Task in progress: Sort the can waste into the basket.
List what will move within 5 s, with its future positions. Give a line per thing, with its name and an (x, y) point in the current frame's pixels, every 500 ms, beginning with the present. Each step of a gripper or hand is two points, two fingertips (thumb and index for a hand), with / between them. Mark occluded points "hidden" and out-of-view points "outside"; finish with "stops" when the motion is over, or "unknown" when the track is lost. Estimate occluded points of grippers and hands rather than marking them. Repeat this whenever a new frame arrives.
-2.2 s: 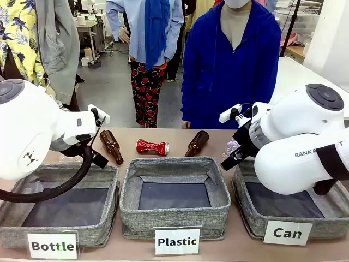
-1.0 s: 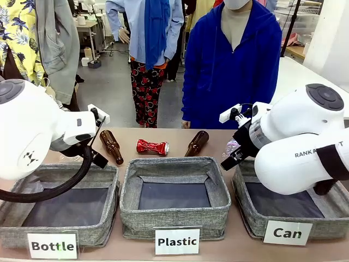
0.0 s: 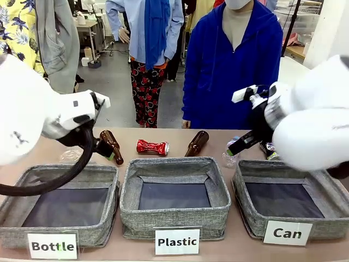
brown glass bottle: (111, 146) (111, 146) (111, 146) (111, 146) (111, 146) (111, 146) (111, 145) (110, 141) (110, 137) (108, 145) (103, 172)
hand on the left: (189, 130)/(185, 133) (189, 130)/(185, 133) (189, 130)/(186, 133) (191, 130)/(187, 133) (190, 128)/(186, 131) (168, 120)/(162, 124) (148, 114)/(140, 119) (137, 119)/(125, 126) (125, 123)/(110, 133) (118, 129)/(103, 139) (118, 137)/(107, 145)
robot's left gripper: (110, 158)/(89, 148) (90, 132)/(75, 134) outside outside outside stops
robot's right gripper: (249, 142)/(229, 152) (296, 137)/(285, 130) outside outside outside outside (323, 144)/(295, 138) (318, 146)/(290, 141) (318, 146)/(289, 143) (306, 143)/(281, 138) (297, 144)/(274, 139)

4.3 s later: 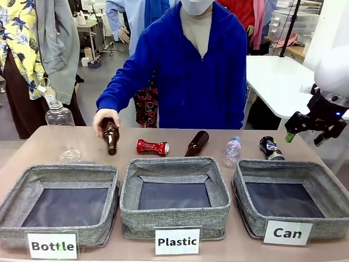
brown glass bottle: (110, 135) (105, 161) (100, 188) (97, 199) stops
crushed black can: (272, 150) (272, 150) (272, 150) (272, 150) (272, 150) (272, 150) (273, 150) (278, 145) (292, 143) (298, 170) (294, 189)
hand on the left: (118, 126)/(101, 137) (118, 134)/(105, 143) (118, 141)/(109, 148) outside outside outside outside outside outside outside outside
hand on the right: outside outside outside outside outside outside outside outside outside (216, 115)/(214, 121) (219, 126)/(224, 132)
robot's right gripper: (313, 145)/(287, 140) (300, 142)/(276, 137) (294, 146)/(271, 141) (289, 148)/(267, 145) (284, 153)/(262, 150) (274, 154)/(266, 153) (271, 154)/(267, 154) (279, 146)/(270, 145) (288, 144)/(282, 146) (293, 170)/(297, 176) (294, 165)/(303, 177)

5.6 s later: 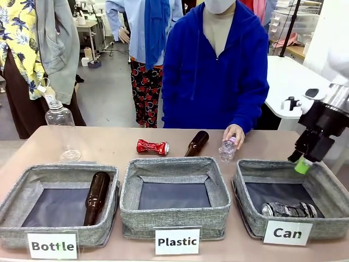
small plastic bottle with pink label: (229, 147) (207, 164) (185, 181) (179, 194) (181, 199) stops
hand on the left: outside outside outside outside outside outside outside outside (151, 116)/(147, 117) (125, 105)/(118, 103) (78, 110)/(65, 107)
hand on the right: (224, 140)/(236, 145) (202, 156)/(214, 162) (180, 172)/(191, 179) (184, 148)/(190, 154) (203, 127)/(207, 132) outside outside outside outside outside outside
robot's left gripper: outside outside outside outside outside outside (51, 135)/(25, 147) (111, 152)/(83, 152) (112, 154)/(85, 152) (145, 145)/(120, 138) (74, 139)/(52, 138)
robot's right gripper: (292, 163)/(297, 171) (298, 142)/(306, 127) (316, 125)/(331, 98) (310, 129)/(323, 105) stops

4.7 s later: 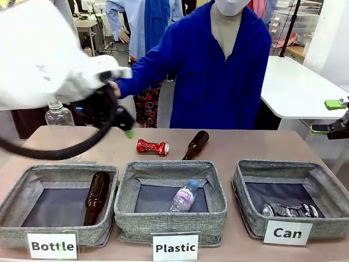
small plastic bottle with pink label: (184, 199) (184, 199) (184, 199) (184, 199) (184, 199) (186, 204) (188, 207) stops
large clear plastic bottle: (63, 132) (63, 132) (69, 130) (113, 97) (159, 151) (167, 175) (173, 193) stops
hand on the left: (108, 98)/(98, 94) (58, 117)/(43, 115) (71, 106)/(64, 109) (118, 64)/(113, 64) (181, 126)/(172, 127) (197, 117)/(192, 118) (211, 110)/(208, 113) (205, 111)/(201, 113) (197, 109)/(193, 111) stops
robot's left gripper: (133, 137)/(109, 133) (10, 132)/outside outside outside outside (74, 124)/(63, 138) (56, 109)/(48, 125) (60, 122)/(48, 135) (122, 124)/(103, 127) (143, 139)/(118, 134) (158, 139)/(133, 135)

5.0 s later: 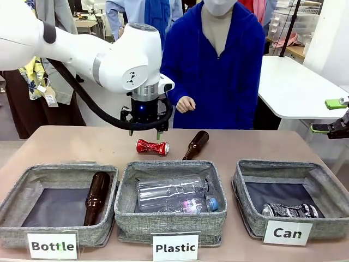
brown glass bottle: (196, 145) (196, 145) (197, 144) (182, 134) (118, 150) (78, 181) (73, 198) (71, 200) (70, 202) (73, 202) (74, 202)
hand on the left: (195, 108)/(192, 110) (195, 138)/(185, 141) (195, 156)/(182, 158) (169, 134)/(159, 137) (114, 127)/(107, 132) (87, 148)/(79, 155) (103, 157)/(94, 165) (145, 142)/(139, 146) (178, 130)/(175, 132) (171, 130)/(168, 132) (167, 129)/(164, 132)
robot's left gripper: (158, 139)/(133, 135) (167, 134)/(146, 127) (161, 133)/(152, 124) (70, 105)/(86, 98) outside/(15, 126) outside outside outside/(6, 117) (50, 120)/(50, 116) (98, 128)/(98, 123) (132, 138)/(137, 132)

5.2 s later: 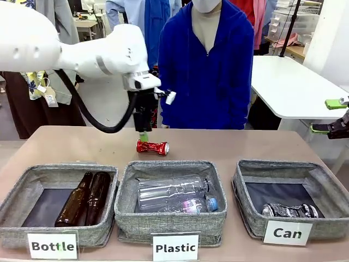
hand on the left: (167, 129)/(164, 132) (172, 130)/(170, 132) (176, 130)/(174, 132) stops
robot's left gripper: (144, 142)/(150, 133) (151, 148)/(156, 134) (144, 153)/(149, 139) (145, 160)/(149, 147) (146, 158)/(147, 154) (146, 158)/(146, 156) (146, 157)/(146, 157) (146, 157)/(146, 157) (145, 158)/(147, 151) (146, 156)/(148, 148) (144, 150)/(148, 137)

